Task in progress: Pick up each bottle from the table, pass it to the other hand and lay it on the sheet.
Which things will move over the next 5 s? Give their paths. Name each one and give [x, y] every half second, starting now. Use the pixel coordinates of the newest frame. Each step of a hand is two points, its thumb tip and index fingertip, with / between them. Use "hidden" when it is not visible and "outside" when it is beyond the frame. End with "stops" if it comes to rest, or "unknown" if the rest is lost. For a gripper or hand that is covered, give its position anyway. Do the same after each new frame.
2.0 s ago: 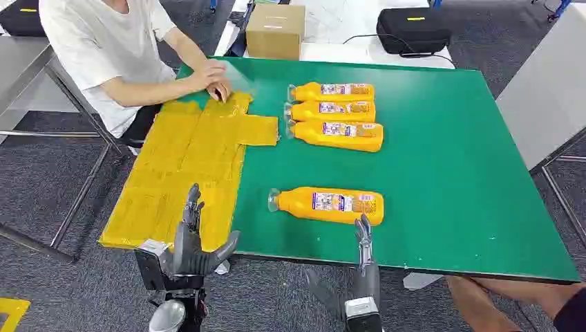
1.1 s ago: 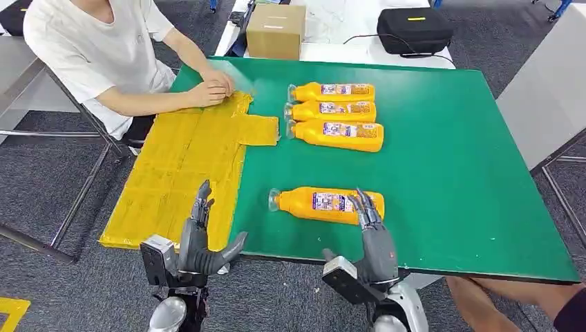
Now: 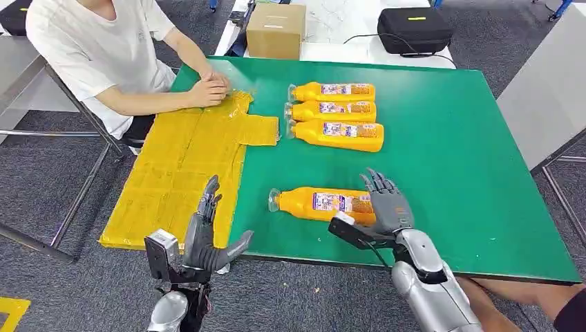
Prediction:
orange detergent bottle: [330, 205] [330, 205] [320, 203] [320, 200] [308, 198] [290, 195] [287, 192] [271, 196] [247, 205] [245, 207] [230, 192]
left robot hand: [252, 231]/[216, 176] [250, 231]/[215, 176] [252, 229]/[218, 173] [252, 230]/[218, 174] [249, 228]/[216, 175] [251, 230]/[222, 177] [264, 238]/[240, 178] [270, 235]/[249, 172] [270, 225]/[251, 161] [266, 230]/[248, 179] [254, 211]/[221, 180]
right robot hand: [344, 225]/[362, 175] [344, 222]/[359, 183] [341, 220]/[347, 181] [341, 218]/[347, 184] [330, 224]/[338, 187] [310, 233]/[319, 190] [302, 232]/[315, 187] [285, 239]/[298, 189] [262, 251]/[272, 194] [256, 256]/[270, 189] [297, 241]/[312, 165]
human hand on the right: [219, 86]/[228, 93] [219, 86]/[228, 93] [219, 86]/[227, 93] [219, 87]/[227, 94] [199, 77]/[206, 85] [168, 61]/[175, 70] outside outside outside outside outside

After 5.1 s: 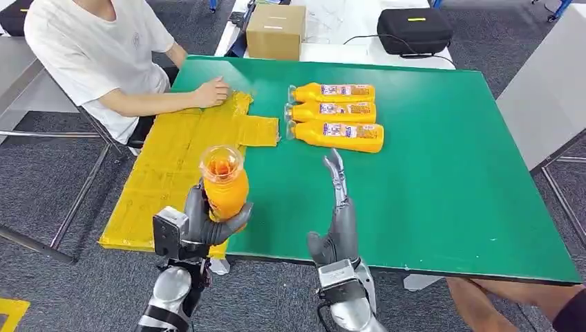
orange detergent bottle: [225, 187] [202, 184] [190, 196] [197, 196] [204, 195] [208, 195] [193, 178] [188, 138] [190, 120] stops
orange detergent bottle: [337, 135] [337, 135] [337, 135] [338, 162] [339, 189] [340, 208] [340, 207] [340, 208] [339, 208] [338, 197] [338, 189]
left robot hand: [251, 204]/[212, 178] [221, 197]/[193, 165] [216, 207]/[203, 172] [220, 205]/[201, 164] [225, 202]/[199, 155] [219, 192]/[183, 140] [188, 176]/[139, 122] [182, 184]/[132, 122] [194, 197]/[148, 129] [203, 202]/[161, 130] [204, 201]/[164, 128]
right robot hand: [311, 235]/[327, 158] [360, 239]/[412, 138] [346, 235]/[376, 137] [344, 232]/[368, 141] [342, 230]/[360, 145] [334, 226]/[347, 153] [310, 228]/[328, 170] [318, 232]/[343, 182] [341, 230]/[364, 185] [346, 219]/[366, 181] [346, 209]/[361, 179]
human hand on the left: [222, 78]/[230, 86] [218, 80]/[228, 83] [211, 74]/[222, 75] [252, 115]/[265, 119] [292, 155]/[309, 164] [316, 170]/[334, 183] [226, 146]/[234, 161] [184, 125]/[185, 138] [206, 74]/[210, 82] [228, 58]/[235, 63] [236, 63]/[243, 68]
human hand on the right: outside [154, 91]/[160, 98] [143, 108]/[149, 123] [146, 110]/[151, 123] [149, 112]/[153, 123] [152, 113]/[155, 123] [148, 112]/[152, 123] [146, 111]/[151, 122] outside outside outside

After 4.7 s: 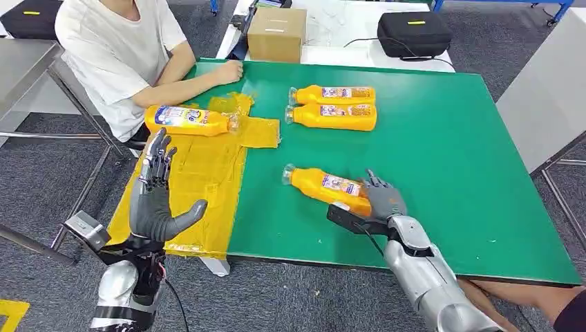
orange detergent bottle: [337, 191] [339, 187] [339, 187] [311, 183] [309, 191] [280, 193] [251, 194] [250, 199] [248, 204] [245, 205] [233, 192]
left robot hand: [204, 202]/[164, 129] [204, 200]/[164, 127] [202, 200]/[163, 128] [207, 203]/[192, 149] [224, 212]/[211, 147] [240, 222]/[223, 164] [256, 233]/[236, 181] [256, 231]/[236, 182] [256, 230]/[236, 183] [254, 225]/[234, 182] [246, 210]/[224, 170]
right robot hand: [344, 213]/[363, 180] [348, 206]/[360, 178] [348, 206]/[360, 179] [320, 227]/[335, 187] [315, 235]/[331, 193] [287, 238]/[301, 190] [258, 242]/[271, 187] [257, 250]/[267, 189] [255, 258]/[264, 190] [255, 263]/[262, 193] [260, 252]/[264, 199]

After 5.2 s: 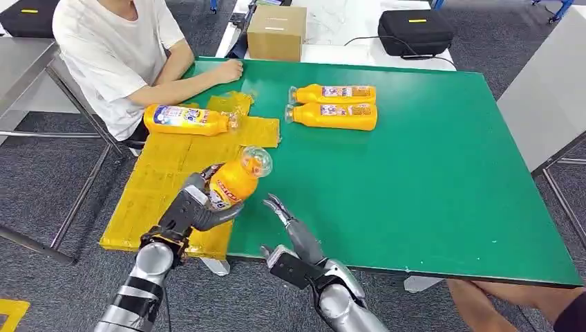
orange detergent bottle: [229, 187] [199, 181] [188, 192] [190, 196] [188, 193] [186, 194] [182, 172] [184, 149] stops
orange detergent bottle: [334, 116] [334, 116] [334, 116] [334, 116] [325, 197] [324, 207] [324, 208] [324, 207] [324, 207] [323, 205] [323, 195]
left robot hand: [243, 205]/[220, 165] [209, 199]/[199, 161] [199, 206]/[200, 166] [201, 210]/[201, 160] [214, 182]/[190, 130] [202, 172]/[169, 114] [193, 177]/[152, 114] [192, 187]/[151, 125] stops
right robot hand: [263, 248]/[266, 202] [268, 246]/[264, 205] [269, 243]/[262, 205] [270, 242]/[262, 206] [269, 247]/[262, 210] [268, 249]/[274, 199] [289, 237]/[301, 182] [314, 234]/[329, 189] [328, 229]/[343, 183] [330, 224]/[342, 180] [330, 216]/[339, 181]
human hand on the left: [235, 61]/[243, 66] [235, 63]/[242, 67] [233, 63]/[240, 68] [315, 95]/[327, 103] [305, 174]/[316, 185] [240, 172]/[252, 183] [186, 156]/[194, 177] [177, 137]/[185, 161] [195, 54]/[205, 64] [214, 45]/[221, 49] [214, 48]/[222, 52]

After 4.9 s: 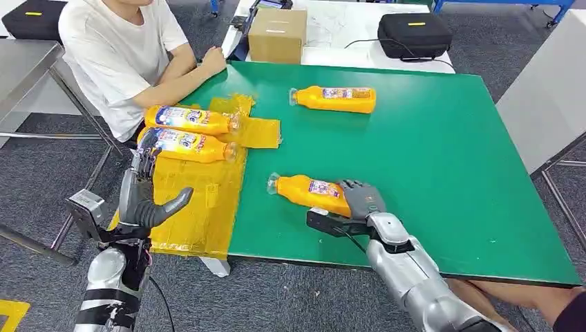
orange detergent bottle: [323, 195] [322, 194] [306, 193] [286, 193] [266, 193] [248, 200] [228, 189] [220, 181] [216, 176] [211, 171] [203, 174]
left robot hand: [191, 189]/[152, 129] [191, 190]/[152, 130] [210, 202]/[177, 146] [235, 216]/[209, 166] [259, 231]/[240, 186] [261, 229]/[238, 185] [255, 218]/[238, 172] [247, 209]/[224, 169] [239, 201]/[207, 169] [232, 194]/[190, 169] [215, 197]/[188, 166]
right robot hand: [330, 216]/[339, 182] [330, 214]/[340, 181] [318, 219]/[326, 182] [302, 225]/[308, 184] [286, 231]/[289, 186] [269, 237]/[273, 192] [252, 232]/[259, 185] [243, 232]/[252, 184] [236, 233]/[247, 186] [229, 235]/[242, 187] [229, 237]/[237, 189]

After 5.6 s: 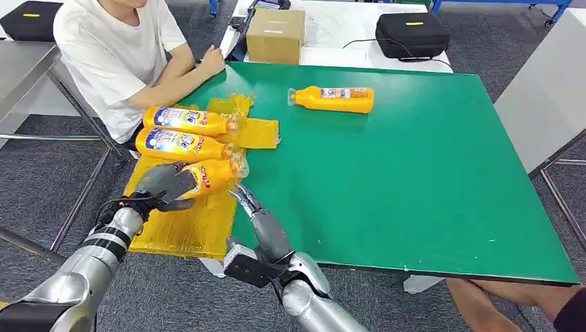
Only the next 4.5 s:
orange detergent bottle: [194, 179] [200, 194] [200, 194] [200, 194] [198, 193] [190, 187] [175, 165] [178, 165] stops
orange detergent bottle: [334, 97] [334, 97] [334, 97] [340, 142] [329, 207] [329, 206] [328, 204] [326, 197] [316, 193] [286, 200]
left robot hand: [194, 202]/[185, 163] [199, 216]/[201, 164] [223, 224]/[221, 170] [216, 205]/[201, 147] [172, 181]/[133, 123] [148, 186]/[100, 135] [152, 187]/[108, 134] [158, 185]/[116, 132] [164, 182]/[123, 129] [168, 180]/[129, 126]
right robot hand: [230, 240]/[231, 191] [230, 238]/[230, 191] [231, 239]/[230, 192] [235, 242]/[238, 193] [266, 245]/[281, 191] [326, 232]/[338, 183] [344, 225]/[358, 179] [340, 216]/[352, 178] [332, 212]/[340, 179] [313, 226]/[313, 188]
human hand on the left: [212, 46]/[220, 50] [216, 42]/[223, 50] [311, 77]/[325, 83] [323, 129]/[335, 141] [288, 190]/[298, 207] [200, 176]/[203, 189] [173, 153]/[180, 168] [147, 147]/[153, 159] [126, 142]/[131, 151] [125, 139]/[131, 149]
human hand on the right: outside outside [146, 105]/[151, 114] [147, 104]/[151, 113] outside [147, 105]/[154, 113] [150, 101]/[166, 107] [160, 81]/[175, 83] [168, 64]/[183, 64] outside

